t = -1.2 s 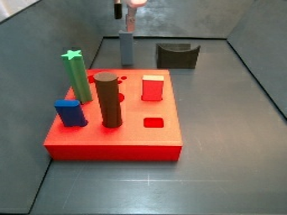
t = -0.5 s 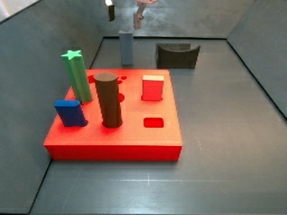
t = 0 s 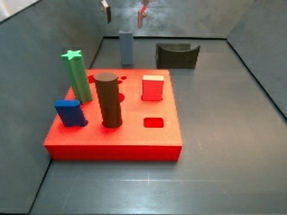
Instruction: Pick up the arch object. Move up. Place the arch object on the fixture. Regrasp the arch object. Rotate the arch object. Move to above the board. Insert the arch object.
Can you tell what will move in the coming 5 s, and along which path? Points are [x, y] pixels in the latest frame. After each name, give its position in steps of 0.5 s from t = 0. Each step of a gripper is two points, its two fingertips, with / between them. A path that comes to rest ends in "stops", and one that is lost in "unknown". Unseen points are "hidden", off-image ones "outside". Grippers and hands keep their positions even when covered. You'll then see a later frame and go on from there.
blue-gray arch peg: [126, 48] [126, 48] [126, 48] [124, 43] [122, 33] [119, 16] [116, 3] hidden hidden hidden hidden
gripper: [140, 27]/[112, 23] [140, 26]/[111, 25] [139, 40]/[112, 39] [132, 49]/[120, 49] [130, 34]/[117, 34] [128, 15]/[114, 16] outside outside outside outside outside

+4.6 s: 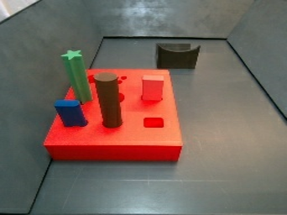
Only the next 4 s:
blue-gray arch peg: hidden hidden hidden [140, 13] [151, 37] [153, 51] [152, 56] [153, 58] [154, 59]
gripper: outside outside outside [151, 12]/[129, 11] [165, 40]/[146, 40] [163, 52]/[145, 52] [162, 61]/[144, 61] [161, 63]/[144, 63] [164, 63]/[147, 63]

